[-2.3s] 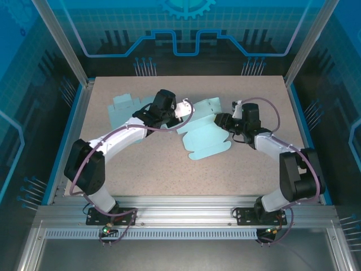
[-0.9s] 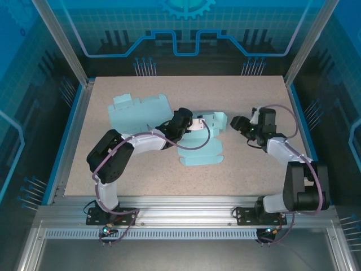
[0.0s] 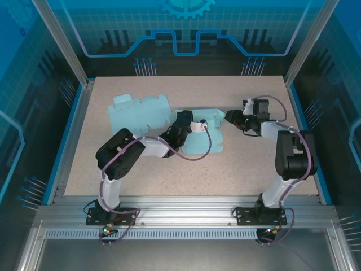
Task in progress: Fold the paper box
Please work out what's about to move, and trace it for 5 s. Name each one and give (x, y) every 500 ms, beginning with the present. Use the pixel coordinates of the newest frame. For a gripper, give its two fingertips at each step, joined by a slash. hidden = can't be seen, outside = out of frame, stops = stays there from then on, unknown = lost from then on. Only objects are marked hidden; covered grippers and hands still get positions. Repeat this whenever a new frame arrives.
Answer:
light blue paper box: (200, 130) (200, 131) (200, 132) (200, 132) (200, 132) (201, 132) (205, 136) (210, 142) (215, 148) stops
robot's left gripper: (189, 112)/(189, 112) (190, 113)/(190, 113) (190, 114)/(190, 114) (189, 114)/(189, 114) (189, 114)/(189, 114) (190, 114)/(190, 115) (189, 101)/(196, 117) (148, 109)/(171, 115) (158, 128)/(176, 128) (173, 132)/(189, 131) (183, 133)/(200, 134)
robot's right gripper: (225, 117)/(230, 120) (222, 123)/(228, 126) (217, 124)/(223, 126) (214, 123)/(220, 124) (213, 122)/(219, 122) (214, 119)/(216, 118) (216, 119)/(217, 119) (224, 117)/(225, 117) (230, 130)/(232, 130) stops

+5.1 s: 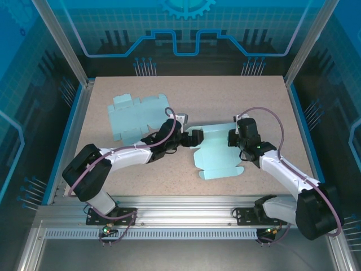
robot's left gripper: (185, 133)/(201, 134) (179, 134)/(195, 135) (175, 153)/(188, 153) (188, 151)/(201, 152) (193, 143)/(207, 145) (183, 153)/(198, 151) (192, 145)/(203, 145) (201, 143)/(211, 144) (197, 147)/(209, 150) (169, 137)/(181, 139) (161, 134)/(172, 134)

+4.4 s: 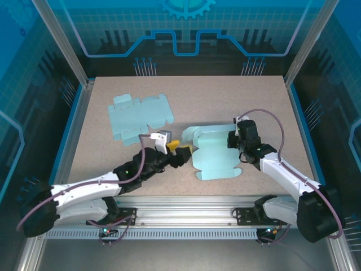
light blue paper box: (215, 151) (216, 151) (217, 151) (217, 151) (215, 148) (213, 145) (210, 147) (207, 149) (204, 151) (203, 152) (204, 148)
robot's left gripper: (179, 142)/(191, 146) (156, 134)/(167, 133) (178, 134)/(186, 136) (191, 143)/(199, 148) (194, 134)/(201, 138) (197, 128)/(199, 129) (192, 126)/(194, 126) (186, 133)/(187, 133) (183, 136)/(184, 136) (182, 137)/(183, 137) (183, 134)/(184, 134)
robot's right gripper: (232, 133)/(233, 133) (232, 133)/(233, 133) (232, 134)/(233, 134) (232, 134)/(233, 134) (232, 133)/(233, 133) (231, 132)/(233, 132) (229, 129)/(230, 129) (222, 130)/(226, 129) (220, 134)/(226, 133) (218, 138)/(226, 137) (219, 141)/(229, 140)

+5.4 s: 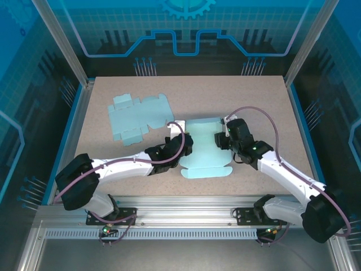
light blue paper box: (205, 147) (207, 147) (203, 144) (198, 145) (205, 150) (204, 159) (201, 156) (198, 153) (194, 153) (191, 152) (190, 152)
robot's left gripper: (184, 134)/(185, 134) (186, 133)/(187, 133) (181, 127)/(182, 126) (174, 130)/(176, 129) (168, 129)/(185, 125) (144, 129)/(163, 123) (147, 132)/(165, 127) (147, 133)/(166, 128) (143, 133)/(162, 127) (140, 138)/(157, 134) (147, 151)/(156, 150)
robot's right gripper: (218, 135)/(227, 133) (223, 132)/(226, 132) (220, 129)/(222, 129) (214, 129)/(216, 129) (224, 134)/(225, 134) (216, 152)/(217, 152) (212, 153)/(214, 152) (213, 150)/(218, 144) (201, 145)/(214, 131) (197, 133)/(213, 119) (218, 139)/(240, 130)

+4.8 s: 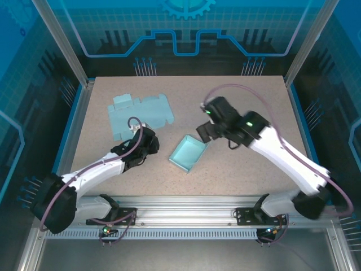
light blue paper box: (190, 152) (190, 152) (193, 152) (201, 151) (209, 150) (214, 144) (215, 137) (210, 129) (195, 129) (190, 133) (189, 134)
robot's left gripper: (144, 143)/(154, 141) (155, 157)/(162, 157) (162, 157)/(168, 157) (185, 164)/(192, 164) (193, 130)/(200, 135) (196, 136)/(201, 144) (195, 138)/(196, 139) (189, 132)/(189, 132) (173, 136)/(177, 139) (173, 138)/(179, 141) (168, 133)/(179, 136)
robot's right gripper: (204, 130)/(225, 117) (214, 162)/(234, 155) (214, 176)/(233, 173) (231, 161)/(254, 162) (241, 155)/(264, 157) (243, 155)/(266, 158) (244, 155)/(267, 158) (244, 154)/(267, 157) (240, 154)/(263, 156) (234, 155)/(257, 155) (224, 148)/(246, 147)

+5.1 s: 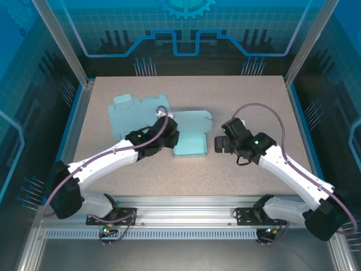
light blue paper box: (189, 134) (189, 134) (189, 134) (189, 134) (190, 132) (190, 129) (190, 126) (190, 125) (189, 128) (187, 133) (186, 137)
robot's left gripper: (162, 132)/(174, 134) (153, 126)/(166, 128) (162, 126)/(172, 129) (166, 124)/(172, 125) (168, 123)/(172, 124) (172, 123)/(174, 124) (175, 121)/(176, 121) (177, 117)/(178, 117) (177, 120)/(179, 120) (175, 134)/(179, 134) (169, 141)/(179, 141)
robot's right gripper: (220, 143)/(243, 143) (210, 134)/(229, 133) (206, 128)/(221, 126) (202, 127)/(216, 124) (201, 125)/(212, 123) (203, 122)/(209, 121) (207, 120)/(208, 120) (205, 116)/(207, 116) (204, 122)/(206, 122) (202, 136)/(205, 136) (201, 140)/(207, 139)

